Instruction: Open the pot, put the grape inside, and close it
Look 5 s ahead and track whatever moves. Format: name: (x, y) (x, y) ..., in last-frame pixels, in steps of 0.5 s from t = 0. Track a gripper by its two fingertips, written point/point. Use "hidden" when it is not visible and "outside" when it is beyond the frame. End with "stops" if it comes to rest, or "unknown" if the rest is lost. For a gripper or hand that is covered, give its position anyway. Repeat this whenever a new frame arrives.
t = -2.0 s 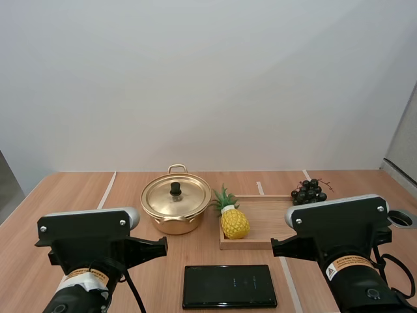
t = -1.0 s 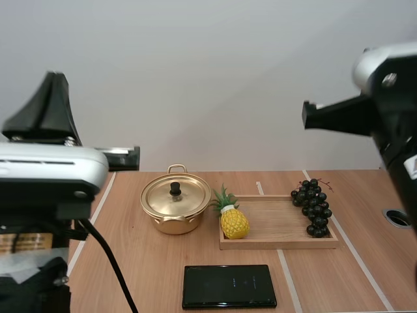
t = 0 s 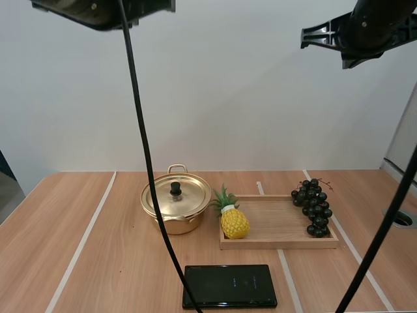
gold pot lid with black knob: (176, 196) (176, 196) (176, 196) (176, 196) (176, 196) (176, 196) (176, 196) (176, 196) (175, 195) (177, 178) (178, 157)
left black gripper: (112, 20)/(117, 20) (139, 77)/(144, 78) (144, 103)/(153, 105) (121, 110)/(147, 116) (123, 115)/(158, 122) (142, 148)/(173, 154) (152, 168)/(181, 174) (164, 183)/(179, 187) (169, 189)/(178, 191) (170, 173)/(179, 175) (172, 153)/(180, 155)
right black gripper: (344, 68)/(349, 67) (329, 129)/(333, 129) (327, 141)/(337, 140) (323, 141)/(353, 138) (321, 142)/(362, 137) stops

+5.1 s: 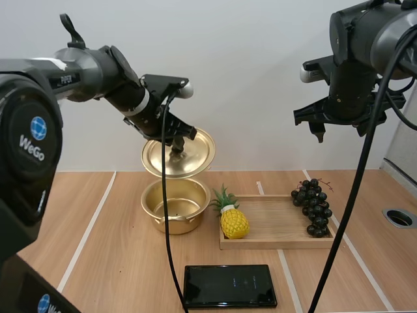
gold pot lid with black knob: (179, 153) (148, 47) hidden hidden hidden hidden hidden hidden hidden hidden hidden
bunch of dark grapes: (313, 206) (313, 206) (313, 206) (313, 206) (313, 206) (313, 206) (313, 206) (315, 206) (317, 194) (317, 163) (306, 131)
left black gripper: (172, 149)/(180, 151) (144, 46)/(154, 47) outside outside outside outside outside outside outside outside outside
right black gripper: (321, 142)/(361, 136) (320, 143)/(360, 136) (312, 143)/(350, 136) (304, 170)/(341, 164) (301, 185)/(336, 178) (299, 194)/(332, 187) (297, 203)/(329, 196) (301, 206)/(325, 201) (307, 190)/(324, 187) (309, 154)/(325, 151) (300, 118)/(314, 114)

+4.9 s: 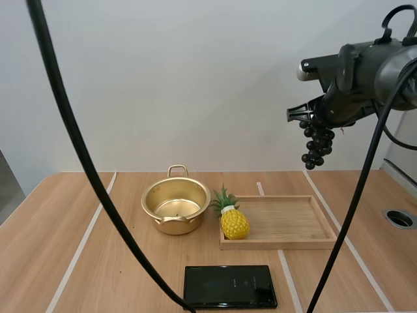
bunch of dark grapes: (317, 138) (261, 105) (204, 111) (179, 148) (177, 172) (177, 187) (177, 199) stops
right black gripper: (310, 125)/(326, 123) (258, 91)/(264, 82) (199, 100)/(204, 87) (166, 140)/(176, 130) (162, 169)/(174, 160) (162, 188)/(174, 179) (162, 203)/(175, 194) (164, 206)/(176, 197) (165, 208)/(177, 199) (163, 209)/(179, 197) (163, 210)/(186, 194)

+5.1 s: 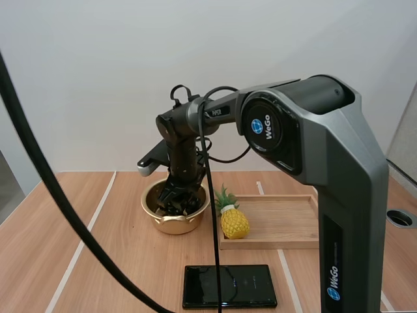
gold pot lid with black knob: hidden hidden hidden hidden hidden hidden (147, 86) (152, 110) (163, 140) (172, 163) (173, 183)
left black gripper: outside outside outside outside outside outside (141, 82)/(152, 83) (147, 106)/(157, 108) (158, 137)/(166, 138) (166, 161)/(175, 161) (168, 180)/(176, 181)
right black gripper: (164, 210)/(188, 194) (159, 192)/(182, 176) (194, 134)/(222, 120) (239, 66)/(273, 54) (266, 25)/(304, 14) outside outside outside outside outside outside

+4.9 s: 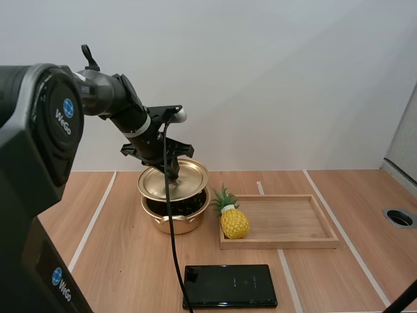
gold pot lid with black knob: (173, 180) (175, 193) stops
left black gripper: (167, 178)/(176, 179) (169, 190)/(178, 190) (169, 190)/(178, 191) (169, 190)/(178, 192) (166, 191)/(181, 193) (160, 178)/(187, 182) (151, 105)/(180, 112) outside outside outside outside

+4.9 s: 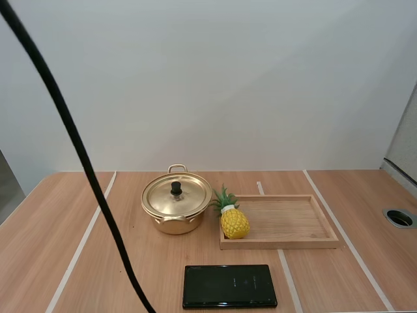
left black gripper: outside outside outside (73, 79)/(83, 80) (98, 134)/(105, 135) (120, 177)/(126, 178) (128, 190)/(133, 190) (134, 203)/(140, 203) (139, 212)/(144, 213) (140, 216)/(145, 217) (140, 216)/(145, 217)
right black gripper: outside outside outside (329, 120)/(338, 119) (315, 167)/(322, 166) (304, 201)/(310, 201) (302, 209)/(308, 208) (301, 216)/(306, 216) (300, 221)/(305, 221) (298, 221)/(304, 221) (295, 222)/(300, 221)

